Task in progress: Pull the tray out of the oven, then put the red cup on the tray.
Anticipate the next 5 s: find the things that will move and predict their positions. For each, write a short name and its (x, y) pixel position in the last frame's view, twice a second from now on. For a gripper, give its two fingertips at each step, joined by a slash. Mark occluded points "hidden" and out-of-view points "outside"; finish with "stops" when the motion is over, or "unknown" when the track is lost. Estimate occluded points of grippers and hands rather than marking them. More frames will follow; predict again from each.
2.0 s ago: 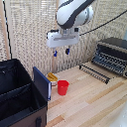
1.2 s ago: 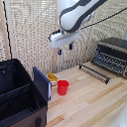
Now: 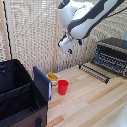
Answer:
gripper: (80, 45)/(72, 52) (85, 45)/(76, 52) (89, 44)/(81, 52) (94, 49)/(87, 57) (99, 50)/(92, 58) (102, 51)/(96, 59) (102, 51)/(97, 60) (106, 53)/(101, 61) (109, 53)/(104, 61) (111, 55)/(106, 63) (111, 57)/(106, 65)

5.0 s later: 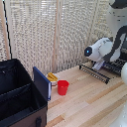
metal oven tray: (117, 55) (117, 55) (115, 57) (113, 58) (110, 59) (108, 60) stops
gripper: (111, 57)/(106, 65) (114, 58)/(112, 62) (114, 59)/(113, 59) (108, 60)/(108, 61) (102, 63)/(102, 64) (100, 65)/(99, 68) (101, 59)/(97, 67) (103, 56)/(97, 65) (106, 55)/(97, 63) (105, 55)/(95, 62) (102, 56)/(90, 61)

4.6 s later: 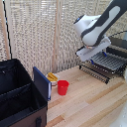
red cup: (63, 88) (63, 88) (63, 88) (63, 88) (63, 88) (63, 88) (63, 88) (63, 88) (64, 88) (65, 83) (67, 70)
gripper: (105, 55)/(94, 62) (101, 56)/(89, 60) (92, 59)/(80, 60) (84, 64)/(72, 64) (82, 69)/(70, 70) (75, 74)/(64, 76) (76, 81)/(65, 83) (76, 86)/(66, 88) (74, 87)/(69, 89) (71, 83)/(71, 84) (73, 70)/(73, 70)

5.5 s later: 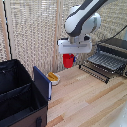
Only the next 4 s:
red cup: (68, 60) (75, 56) (86, 52) (91, 50) (92, 48) (97, 51) (103, 55) (104, 56) (104, 56)
gripper: (74, 61)/(74, 61) (81, 56)/(80, 56) (91, 53)/(91, 53) (97, 52)/(96, 52) (98, 50)/(98, 50) (103, 52)/(102, 52) (109, 56)/(109, 56) (111, 57)/(108, 56) (116, 50)/(107, 49)

